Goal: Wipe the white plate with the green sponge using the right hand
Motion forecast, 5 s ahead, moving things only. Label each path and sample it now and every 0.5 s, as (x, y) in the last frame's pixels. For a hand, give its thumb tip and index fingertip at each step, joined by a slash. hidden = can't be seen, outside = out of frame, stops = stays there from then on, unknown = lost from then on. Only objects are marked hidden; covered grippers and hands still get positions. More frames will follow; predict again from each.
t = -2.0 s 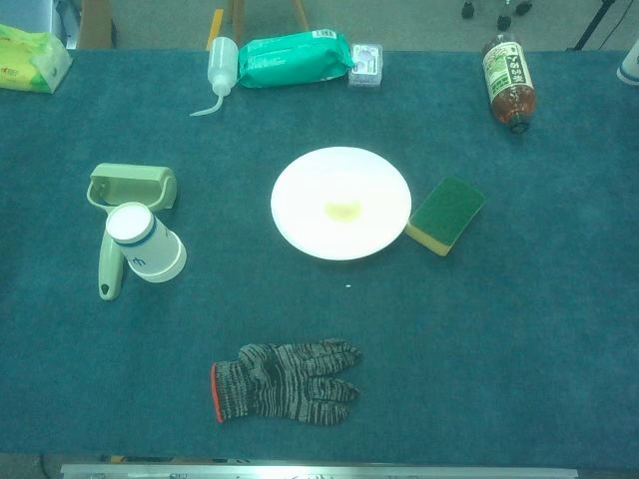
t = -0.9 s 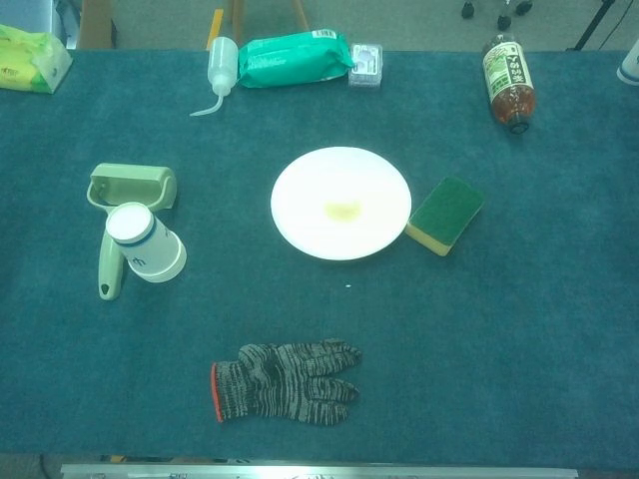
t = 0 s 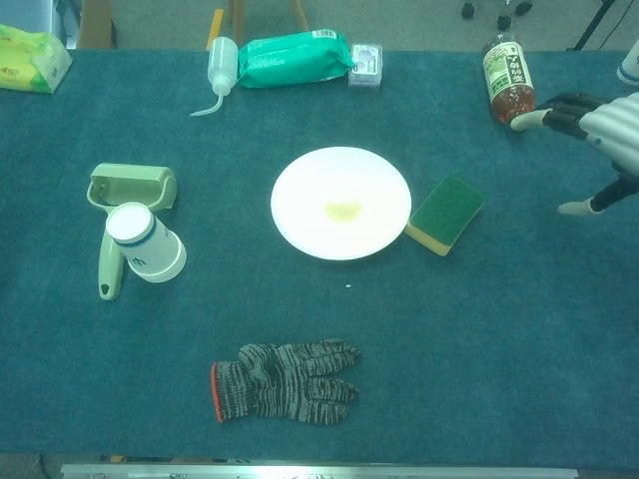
green and yellow sponge: (445, 216) (445, 216) (445, 216) (445, 216) (445, 216) (445, 216) (450, 216) (462, 190) (442, 160) (393, 165) (369, 176)
five-fingered robot hand: (559, 210)/(512, 126) (533, 218)/(483, 144) (504, 212)/(452, 145) (490, 225)/(432, 163) (481, 228)/(423, 169) (471, 231)/(414, 175) (470, 230)/(417, 176) (484, 208)/(428, 144) (463, 178)/(412, 117) (415, 181)/(366, 132) (391, 188)/(342, 147)

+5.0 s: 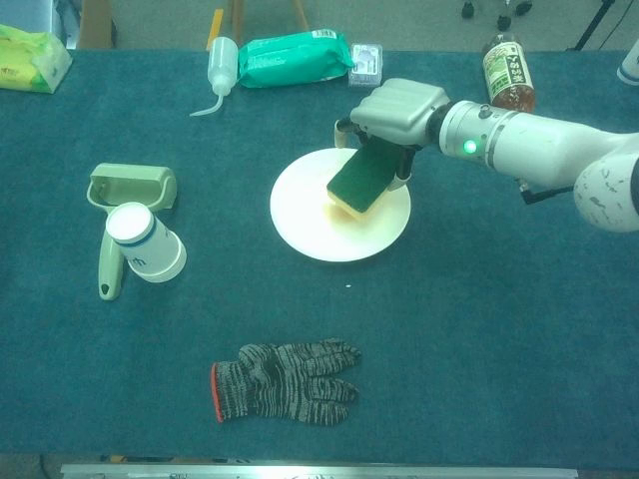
green and yellow sponge: (367, 177) (357, 187) (371, 178) (355, 166) (339, 179) (350, 180) (354, 171) (343, 178) (365, 173) (354, 161) (359, 173)
five-fingered robot hand: (389, 189)/(340, 148) (381, 194)/(333, 158) (395, 186)/(347, 149) (380, 174)/(332, 135) (365, 185)/(316, 150) (377, 184)/(326, 149) (381, 177)/(330, 140) (370, 183)/(318, 148) (391, 179)/(342, 143) (380, 170)/(329, 130) (385, 179)/(336, 141)

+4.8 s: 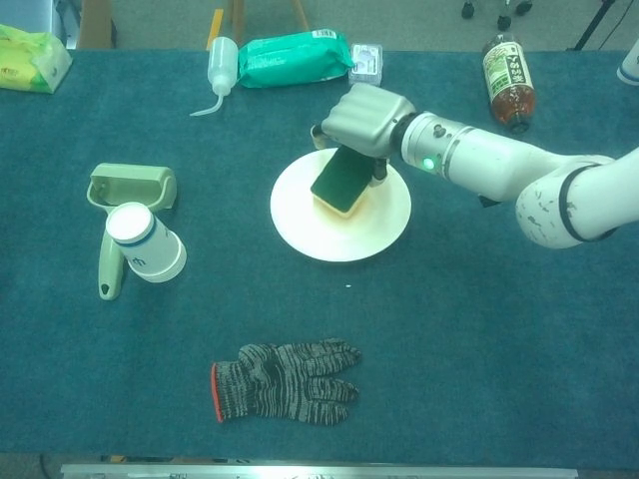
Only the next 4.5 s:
green and yellow sponge: (344, 180) (381, 163) (336, 172) (372, 169) (422, 165) (456, 206) (454, 224) stops
five-fingered robot hand: (371, 185)/(321, 148) (406, 172)/(360, 131) (363, 181)/(313, 142) (398, 177)/(351, 137) (444, 179)/(397, 129) (478, 222)/(430, 169) (491, 242)/(427, 166) (571, 189)/(526, 78) outside outside

